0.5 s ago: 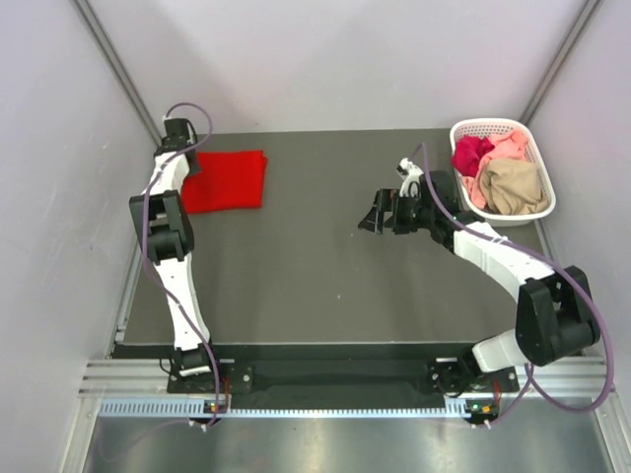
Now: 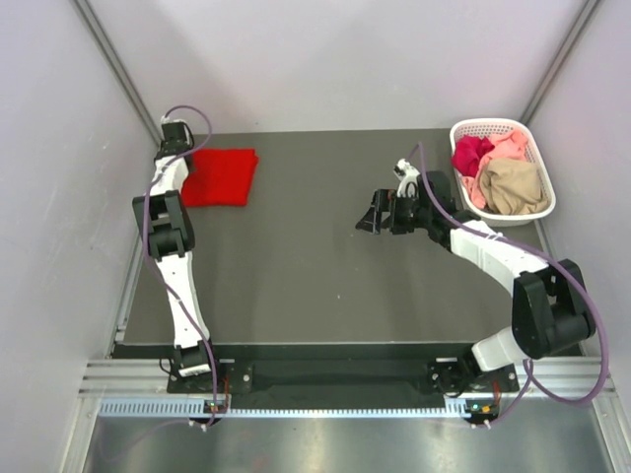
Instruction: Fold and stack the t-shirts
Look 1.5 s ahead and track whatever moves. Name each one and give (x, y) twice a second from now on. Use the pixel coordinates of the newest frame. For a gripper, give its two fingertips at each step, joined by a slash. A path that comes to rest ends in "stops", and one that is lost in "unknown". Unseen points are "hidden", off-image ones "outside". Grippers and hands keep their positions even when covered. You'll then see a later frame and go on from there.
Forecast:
robot's left gripper: (178, 172)/(178, 172) (171, 171)/(171, 171) (166, 170)/(181, 165) (199, 179)/(210, 174)

